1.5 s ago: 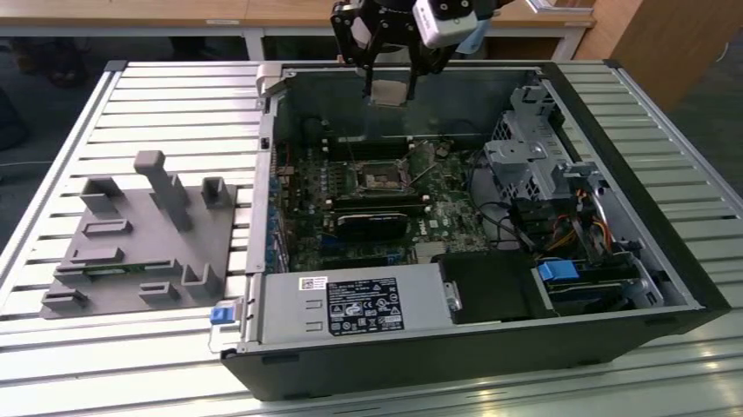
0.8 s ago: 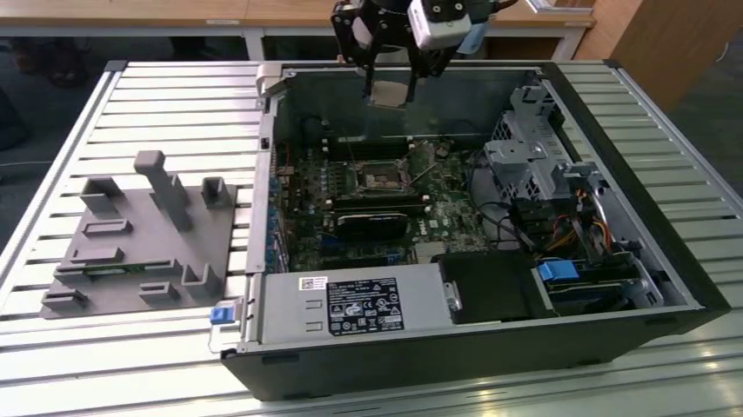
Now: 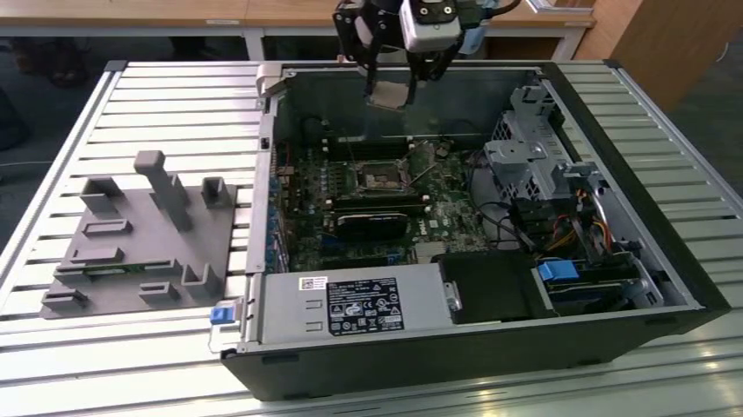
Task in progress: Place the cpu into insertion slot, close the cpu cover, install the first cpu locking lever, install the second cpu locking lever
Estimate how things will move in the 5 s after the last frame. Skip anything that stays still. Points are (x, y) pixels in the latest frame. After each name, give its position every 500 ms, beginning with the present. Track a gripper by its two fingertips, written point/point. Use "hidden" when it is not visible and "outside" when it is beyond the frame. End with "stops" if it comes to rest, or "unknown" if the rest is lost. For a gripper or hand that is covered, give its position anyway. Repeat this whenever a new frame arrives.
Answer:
gripper: (408, 115)/(374, 107) (408, 116)/(376, 107) (409, 118)/(377, 106) (409, 119)/(379, 106) (409, 120)/(380, 106) (409, 122)/(381, 107) (409, 123)/(382, 107) (409, 125)/(384, 107) (409, 126)/(385, 108) stops

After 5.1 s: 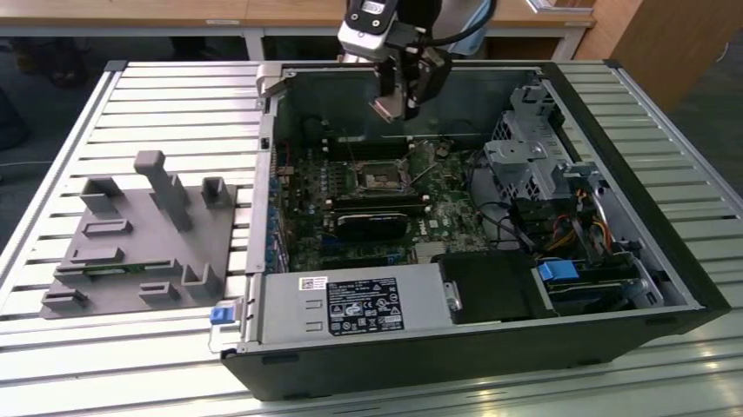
silver square CPU: (392, 107) (392, 108) (392, 110) (392, 112) (392, 114) (392, 115) (391, 117) (391, 118) stops
gripper: (408, 132)/(388, 112) (407, 134)/(389, 113) (407, 136)/(390, 115) (406, 138)/(391, 116) (405, 140)/(392, 118) (405, 141)/(393, 119) (404, 143)/(393, 121) (403, 145)/(394, 122) (402, 147)/(394, 124) stops

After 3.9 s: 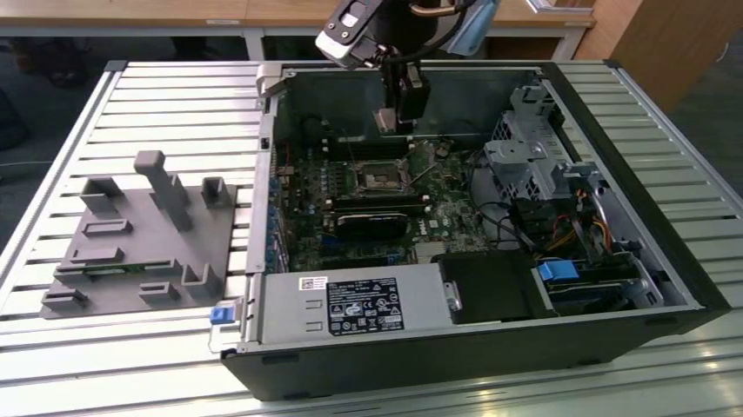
silver square CPU: (391, 119) (391, 121) (391, 123) (390, 125) (390, 127) (390, 127) (390, 127) (390, 127) (390, 129) (389, 132) (388, 136)
gripper: (402, 146)/(394, 124) (401, 148)/(394, 125) (400, 151)/(394, 128) (399, 152)/(394, 130) (399, 153)/(395, 131) (399, 154)/(395, 131) (398, 154)/(394, 131) (398, 154)/(394, 131) (398, 155)/(394, 132) (397, 158)/(393, 136) (396, 162)/(393, 139)

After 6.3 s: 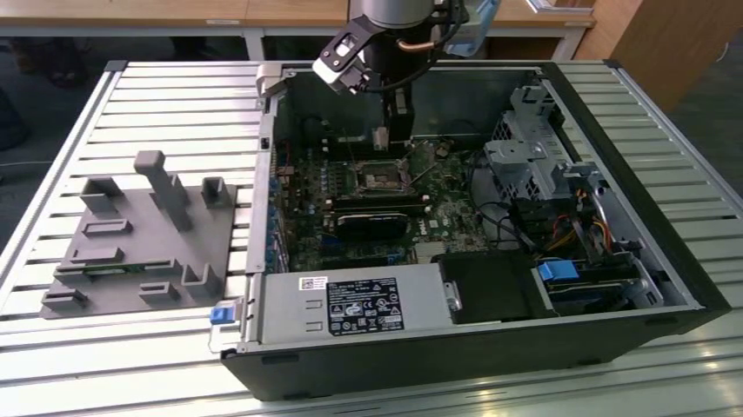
silver square CPU: (388, 138) (388, 139) (387, 141) (387, 144) (387, 146) (386, 148) (385, 151) (384, 155) (383, 159) stops
gripper: (396, 163)/(392, 141) (396, 164)/(392, 142) (395, 166)/(391, 144) (394, 169)/(390, 147) (394, 170)/(389, 148) (395, 171)/(389, 149) (394, 174)/(388, 152) (394, 177)/(388, 156) (393, 181)/(387, 160) stops

